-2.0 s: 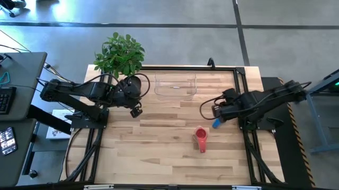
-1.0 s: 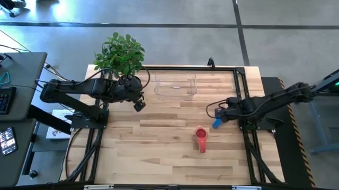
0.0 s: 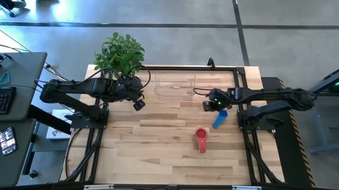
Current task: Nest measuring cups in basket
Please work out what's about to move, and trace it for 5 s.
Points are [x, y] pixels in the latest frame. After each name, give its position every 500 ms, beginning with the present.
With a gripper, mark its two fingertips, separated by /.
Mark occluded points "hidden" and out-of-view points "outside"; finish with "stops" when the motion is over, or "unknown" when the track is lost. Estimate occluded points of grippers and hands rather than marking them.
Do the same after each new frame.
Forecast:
blue measuring cup: [220, 118] [220, 118] [220, 118] [220, 118] [220, 118] [221, 118] [221, 118] [220, 119] [220, 119] [215, 119] [213, 120]
robot's right gripper: [208, 109]/[210, 109] [207, 103]/[209, 103] [216, 111]/[218, 110] [217, 113]/[220, 113] [218, 114]/[221, 113] [218, 114]/[221, 114] [219, 114]/[221, 114] [220, 114]/[220, 114] [218, 114]/[218, 114] [213, 115]/[213, 115] [211, 111]/[211, 111]

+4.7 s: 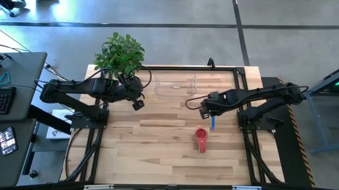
blue measuring cup: [213, 119] [213, 121] [206, 137] [205, 138] [204, 139] stops
robot's left gripper: [142, 87]/[143, 89] [141, 87]/[143, 89] [141, 85]/[142, 86] [140, 84]/[142, 86] [140, 84]/[142, 86] [140, 84]/[142, 86] [140, 84]/[142, 86] [142, 88]/[143, 90] [137, 95]/[138, 97] [131, 101]/[132, 103] [129, 105]/[129, 107]
robot's right gripper: [210, 112]/[210, 112] [211, 114]/[211, 114] [204, 128]/[204, 128] [202, 135]/[202, 135] [202, 135]/[202, 135] [201, 134]/[201, 134] [199, 135]/[202, 133] [200, 133]/[203, 131] [198, 120]/[202, 118] stops

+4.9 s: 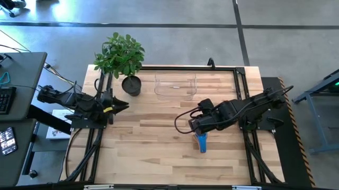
robot's left gripper: [130, 104]/[130, 106] [129, 108]/[129, 110] [132, 115]/[131, 117] stops
robot's right gripper: [199, 119]/[202, 117] [199, 121]/[203, 119] [200, 122]/[203, 121] [200, 125]/[204, 124] [203, 133]/[206, 132] [203, 140]/[207, 139] [202, 143]/[208, 142] [198, 146]/[208, 144] [196, 145]/[206, 144] [198, 146]/[207, 145] [200, 146]/[205, 146]

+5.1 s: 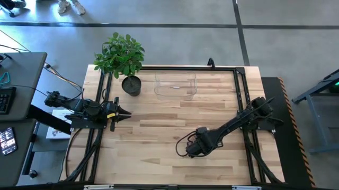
blue measuring cup: hidden hidden hidden hidden hidden [188, 122] [184, 111] [182, 98] [180, 93] [178, 89] [176, 86]
red measuring cup: hidden hidden hidden hidden hidden [188, 122] [184, 111] [182, 98] [180, 93] [178, 90] [176, 87]
beige measuring cup: hidden hidden hidden hidden hidden [187, 122] [184, 111] [181, 99] [179, 94] [177, 91] [175, 88]
robot's right gripper: [200, 146]/[205, 146] [200, 147]/[205, 146] [199, 147]/[203, 146] [197, 145]/[201, 144] [192, 138]/[196, 137] [190, 130]/[194, 128] [189, 122]/[193, 119] [187, 110]/[190, 107] [184, 92]/[186, 89] [183, 87]/[184, 83] [182, 90]/[183, 86]

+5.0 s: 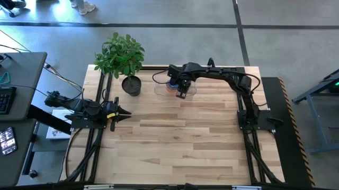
robot's right gripper: [182, 90]/[183, 86] [183, 90]/[184, 87] [182, 91]/[184, 88] [181, 93]/[183, 89] [180, 93]/[184, 87] [177, 84]/[181, 77] [194, 89]/[197, 81] [210, 99]/[213, 93] [211, 107]/[213, 101] stops

